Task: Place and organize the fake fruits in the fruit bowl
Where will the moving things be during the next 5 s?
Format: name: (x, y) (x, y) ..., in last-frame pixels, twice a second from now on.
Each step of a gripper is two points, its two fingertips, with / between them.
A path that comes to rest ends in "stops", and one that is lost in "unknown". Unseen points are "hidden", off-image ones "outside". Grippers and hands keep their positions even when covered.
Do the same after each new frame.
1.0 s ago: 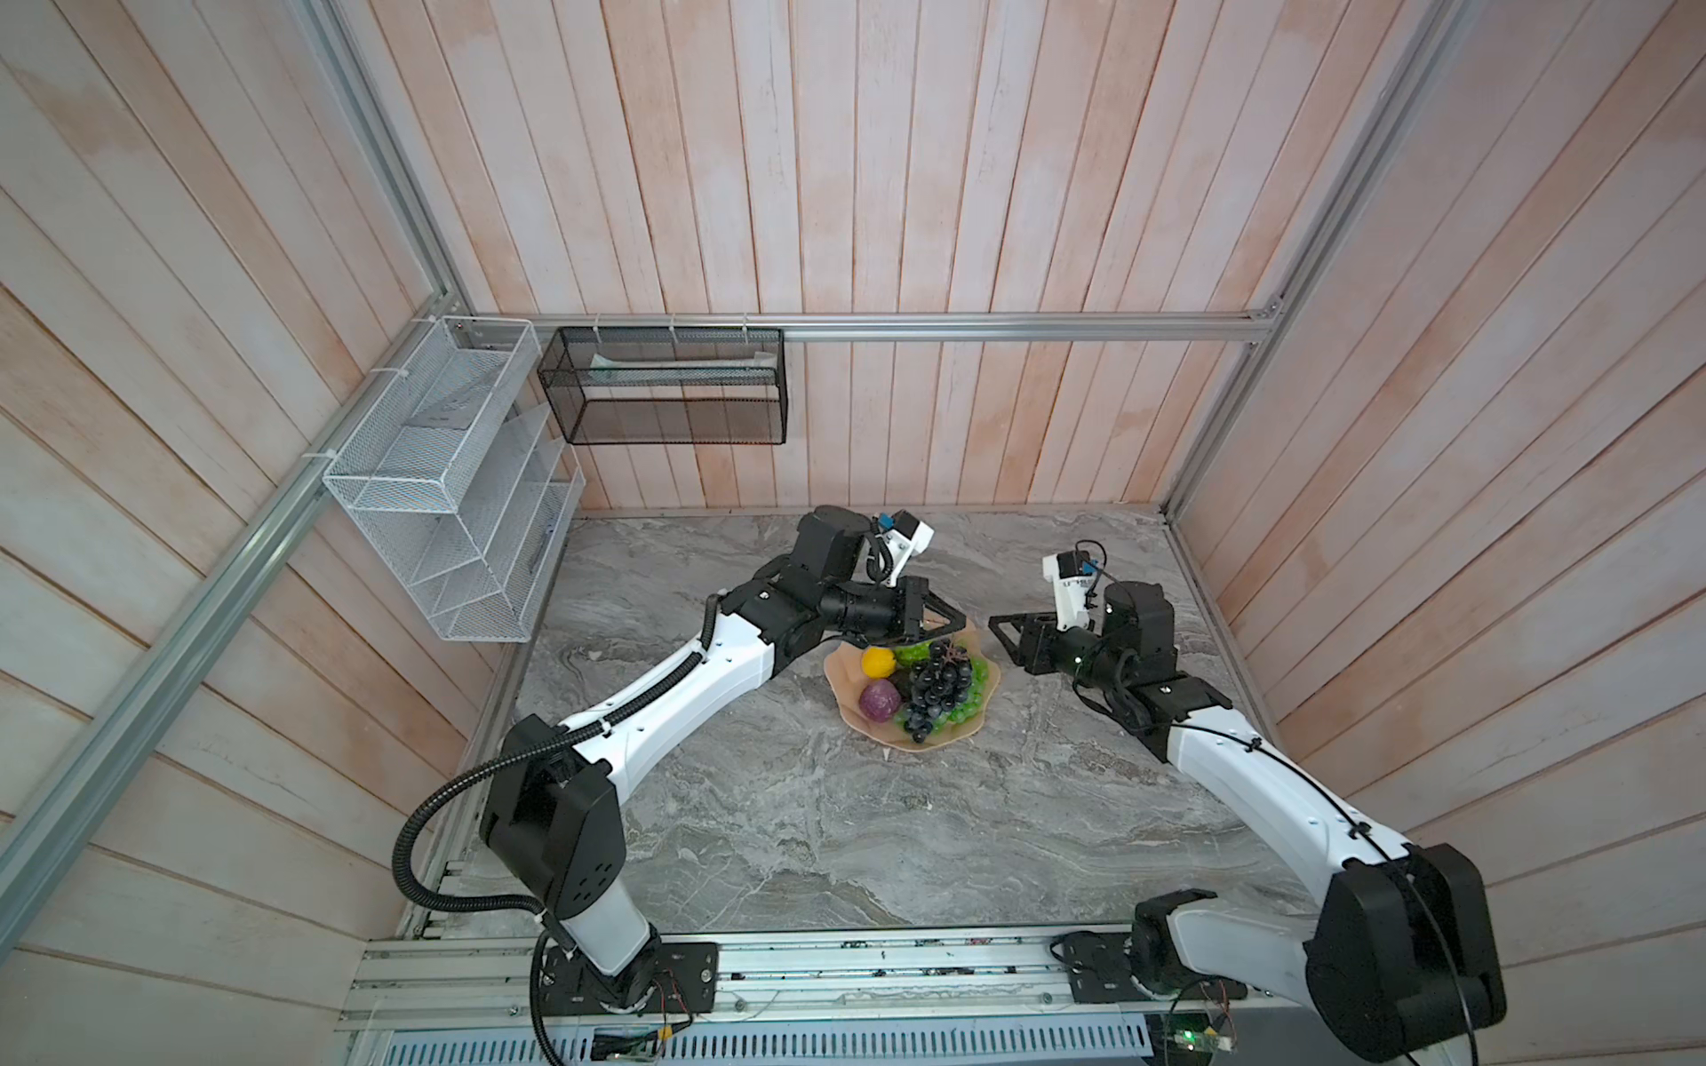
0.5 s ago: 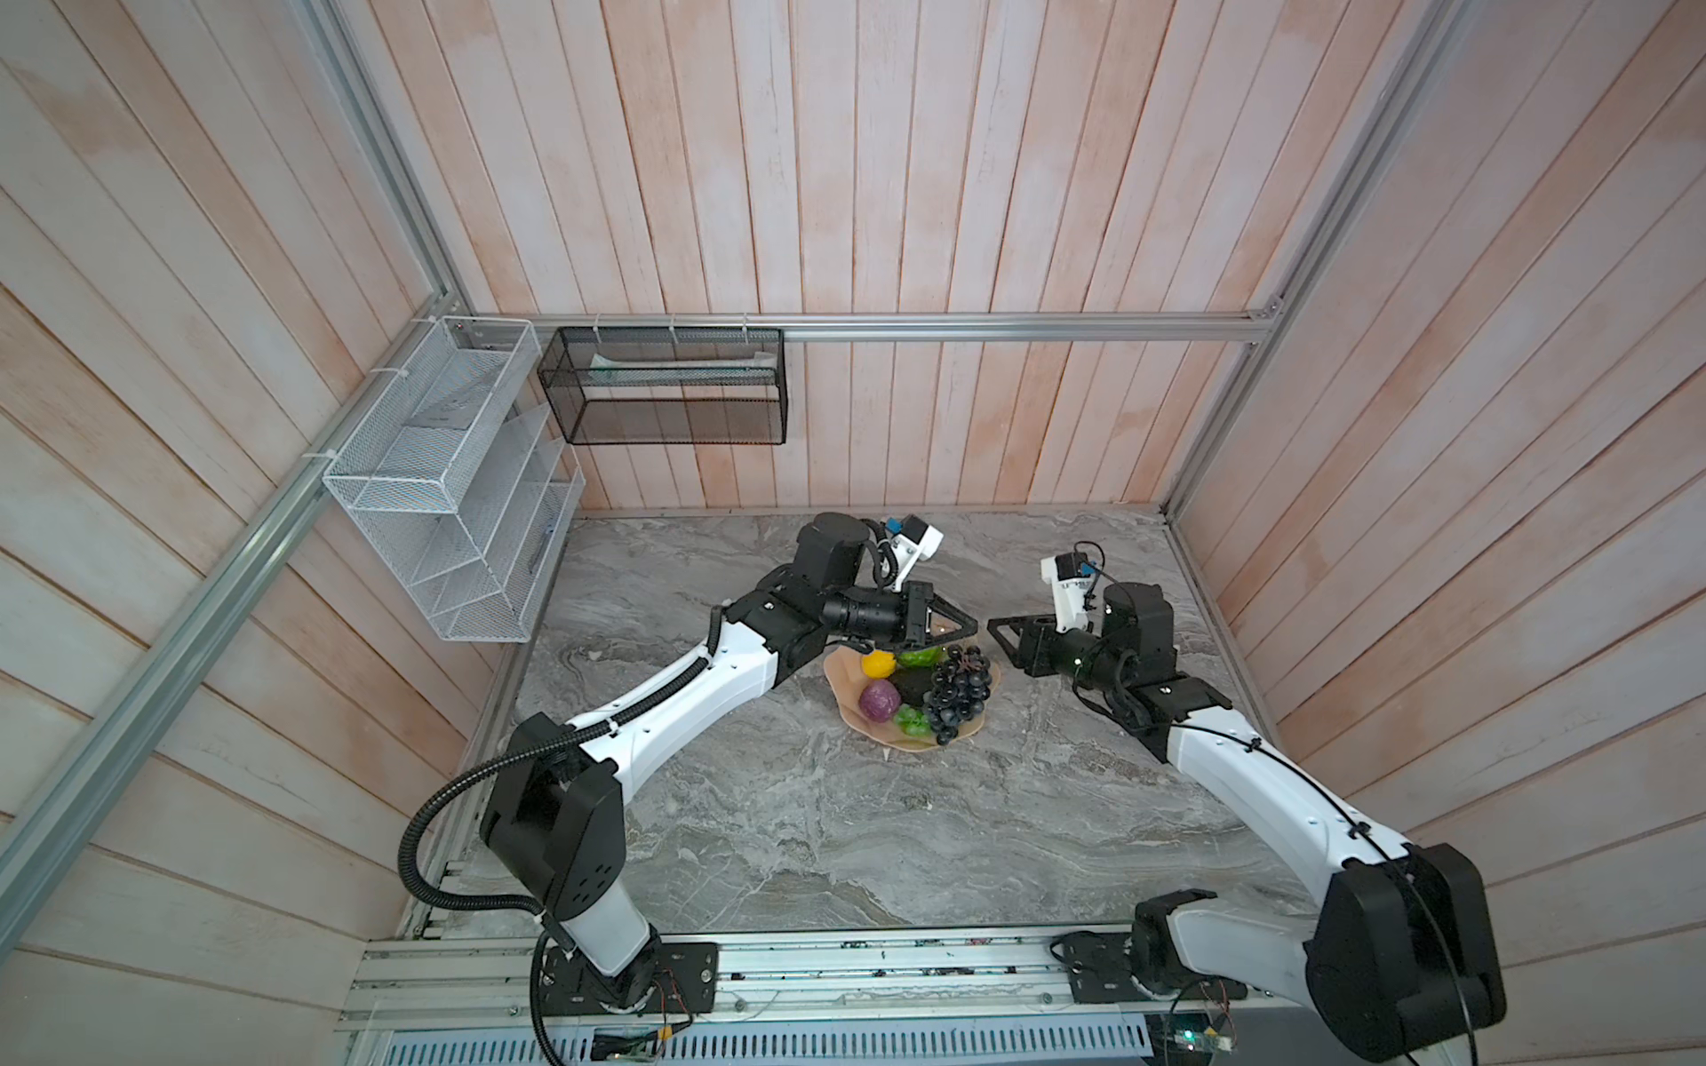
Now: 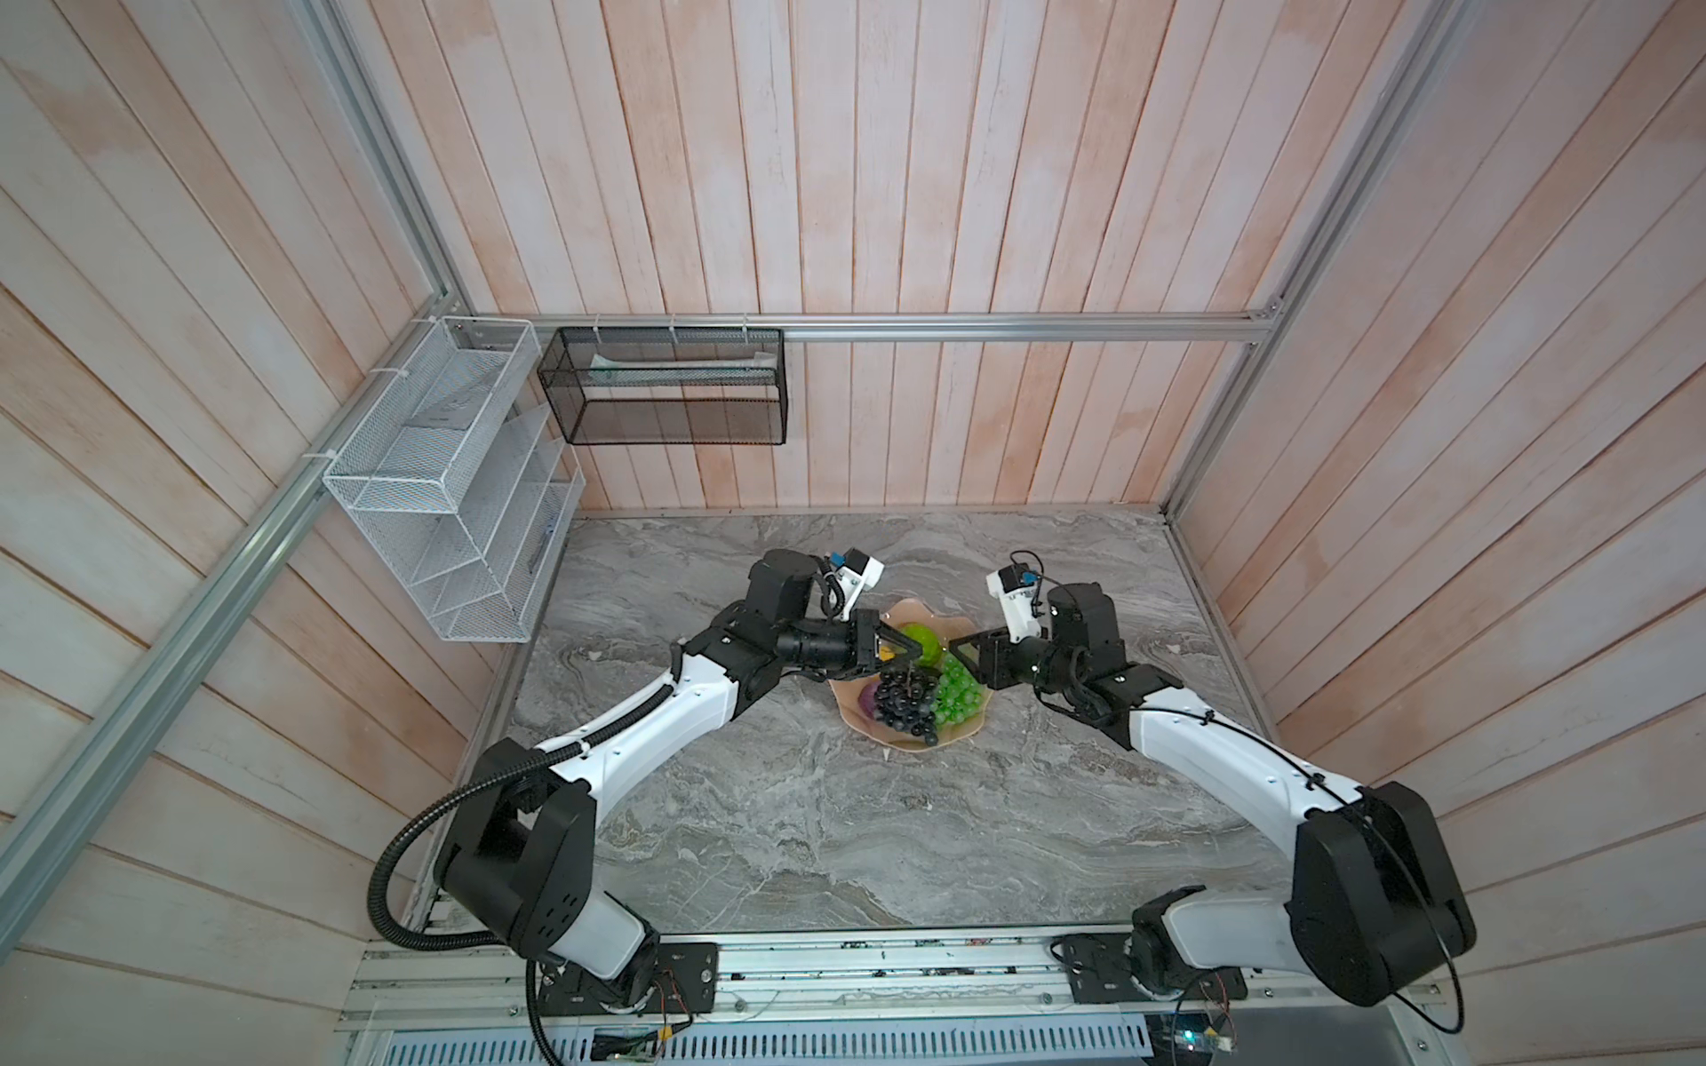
dark grape bunch: (906, 698) (887, 708) (873, 702) stops
robot's left gripper: (921, 651)/(921, 651) (878, 649)/(879, 649) (858, 634)/(859, 634) (869, 619)/(870, 619) (879, 619)/(879, 619) (856, 614)/(879, 604) (828, 651)/(835, 649) (838, 670)/(844, 668) (812, 663)/(842, 655) (712, 632)/(774, 617) (619, 700)/(686, 687)
robot's right gripper: (952, 644)/(970, 639) (914, 676)/(930, 670) (899, 688)/(913, 681) (897, 696)/(910, 689) (897, 697)/(910, 691) (900, 676)/(914, 669) (905, 667)/(920, 659) (904, 670)/(918, 663) (905, 666)/(920, 659) (1021, 590)/(1079, 579) (1107, 657)/(1175, 665)

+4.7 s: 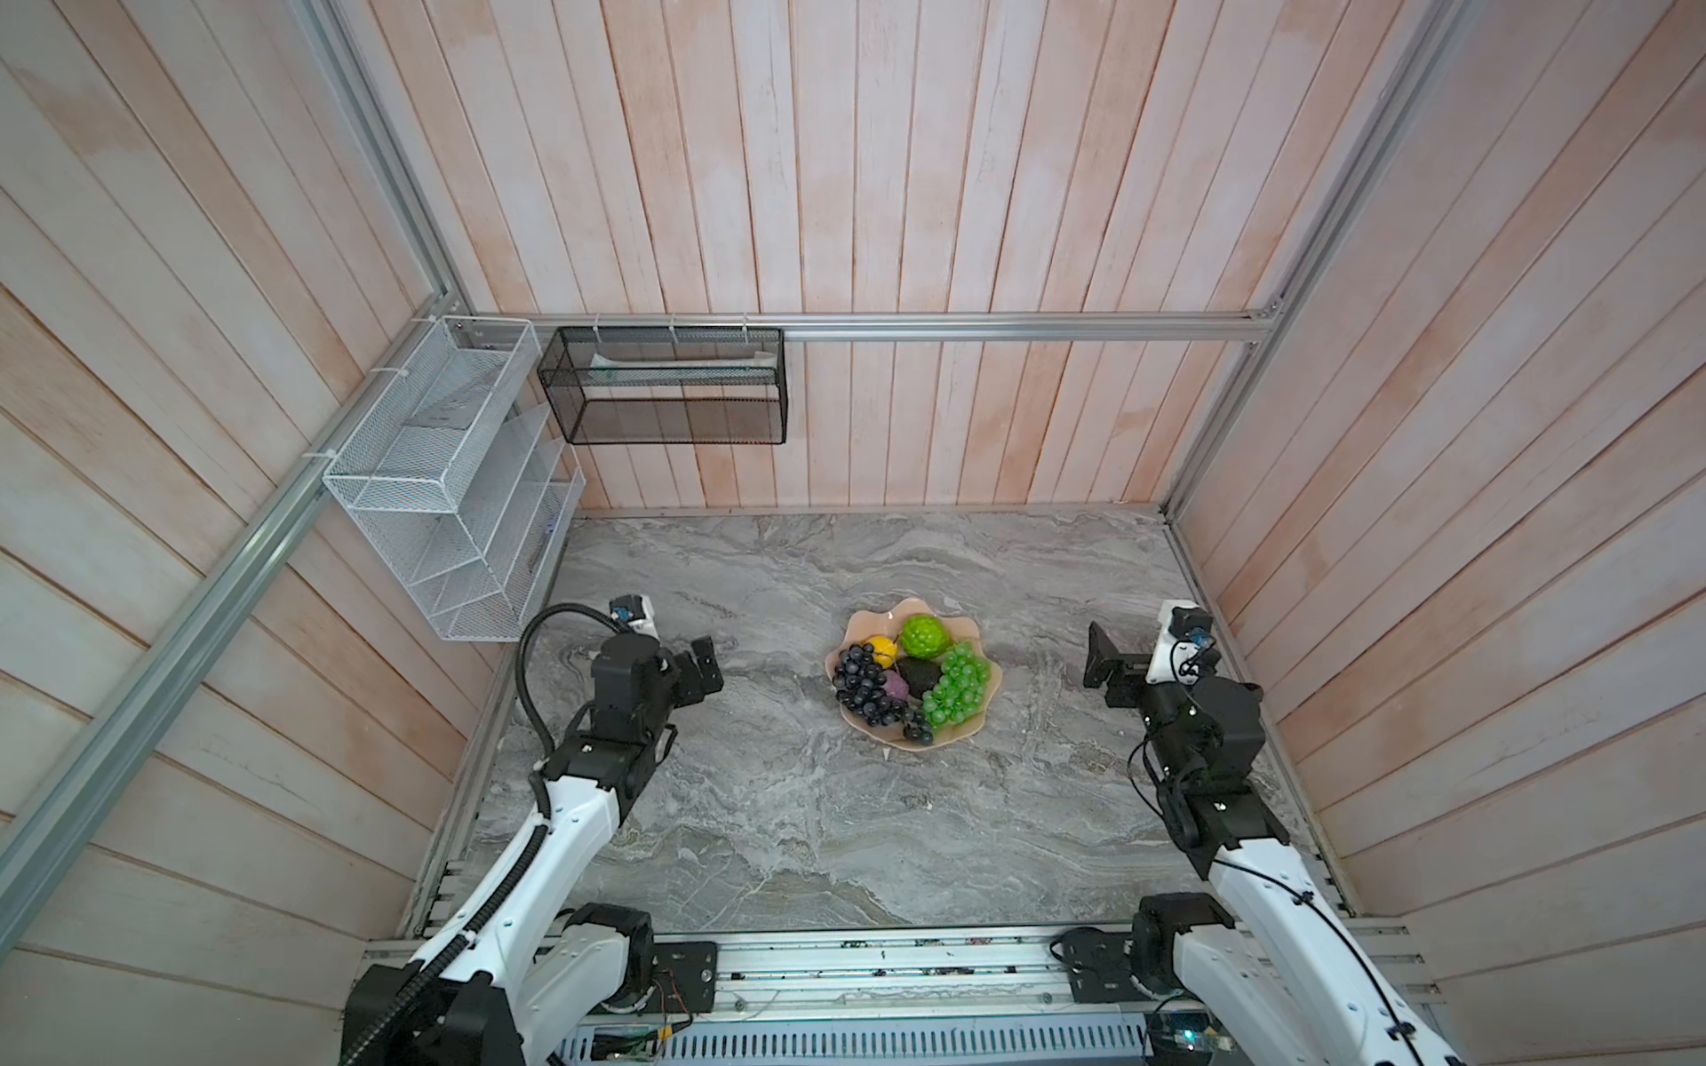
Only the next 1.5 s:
robot's left gripper: (645, 658)/(710, 642) (605, 679)/(671, 665) (612, 660)/(676, 648) (611, 658)/(676, 646)
robot's right gripper: (1093, 625)/(1165, 624) (1103, 654)/(1168, 661) (1088, 644)/(1150, 646) (1087, 644)/(1149, 645)

